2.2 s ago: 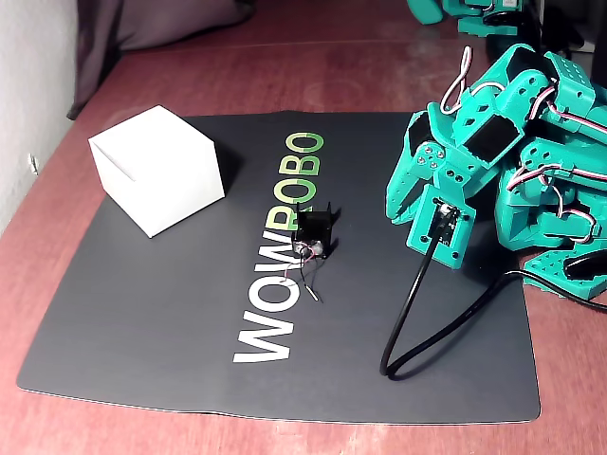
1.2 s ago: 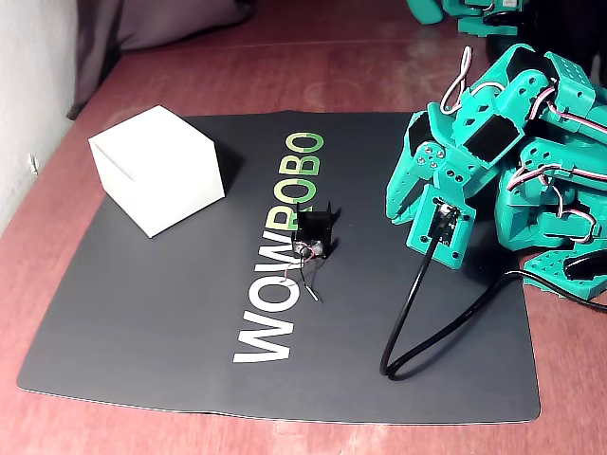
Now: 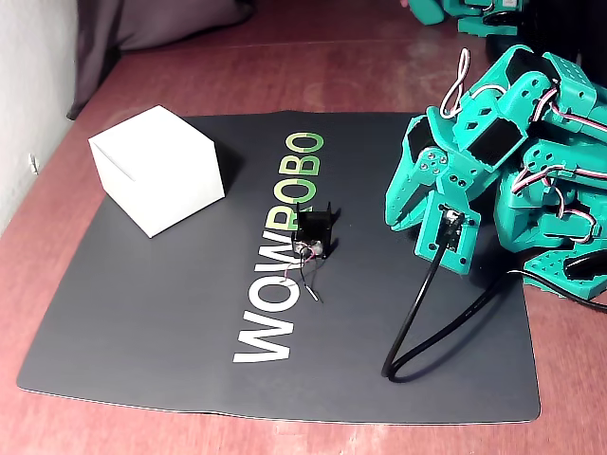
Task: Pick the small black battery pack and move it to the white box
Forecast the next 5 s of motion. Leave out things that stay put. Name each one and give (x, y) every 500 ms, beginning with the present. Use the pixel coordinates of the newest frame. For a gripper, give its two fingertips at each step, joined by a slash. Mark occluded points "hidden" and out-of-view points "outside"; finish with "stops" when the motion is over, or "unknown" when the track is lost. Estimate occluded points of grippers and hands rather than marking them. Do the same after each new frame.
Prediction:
gripper: (392, 226)/(392, 226) (389, 215)/(389, 215) (380, 187)/(380, 187) (345, 168)/(345, 168) (338, 177)/(338, 177) (311, 166)/(310, 166) (322, 187)/(322, 187) (334, 195)/(314, 191) (339, 209)/(317, 206) (341, 222)/(320, 220) (336, 224)/(315, 222)

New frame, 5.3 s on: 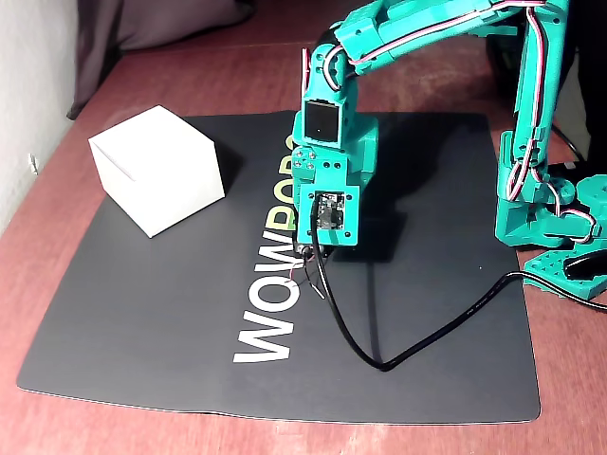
small black battery pack: (312, 233) (311, 230) (311, 228) (312, 228) (313, 228) (312, 228) (310, 228) (307, 227) (304, 227) (286, 211) (236, 173)
gripper: (336, 224)/(315, 222) (337, 223)/(322, 222) (339, 217)/(326, 215) (344, 219)/(335, 218) (345, 220)/(337, 219) (345, 220)/(338, 219) (328, 216)/(322, 215) (330, 216)/(329, 216) (329, 216)/(329, 216) (307, 192)/(307, 192) (256, 159)/(256, 159)

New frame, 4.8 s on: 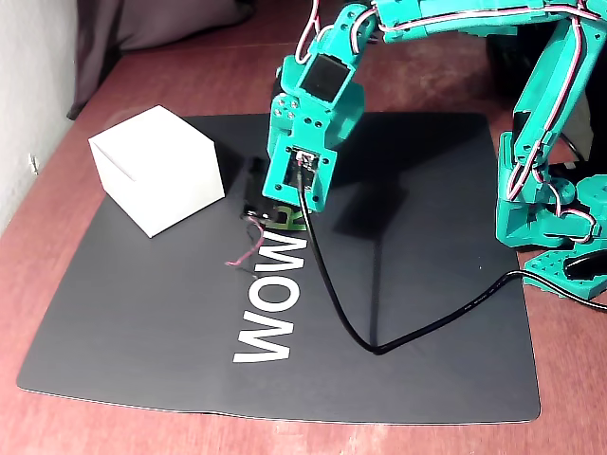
small black battery pack: (265, 191) (193, 144) (157, 91) (130, 52) (147, 77) (162, 97) (165, 112) (159, 126) (170, 148) (161, 167) (161, 167)
gripper: (283, 176)/(283, 176) (222, 134)/(222, 133) (164, 59)/(164, 59) (155, 58)/(155, 58) (174, 75)/(174, 74) (194, 100)/(193, 100) (186, 107)/(185, 107) (181, 111)/(181, 111) (184, 119)/(170, 111) (185, 120)/(175, 114) (231, 133)/(219, 125)

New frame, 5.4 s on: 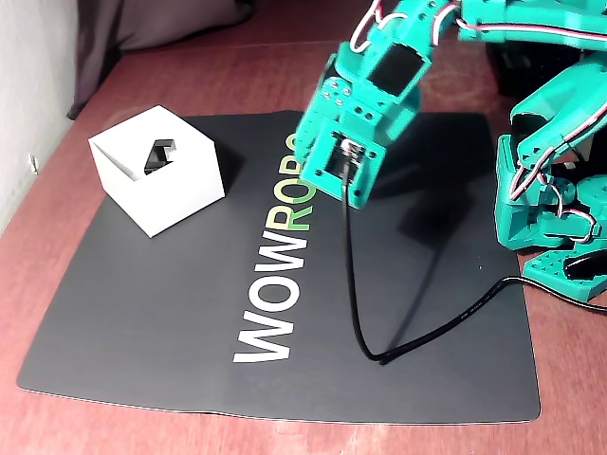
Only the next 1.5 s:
gripper: (315, 172)/(302, 165) (367, 200)/(360, 196) (387, 215)/(383, 212) (391, 226)/(391, 225)

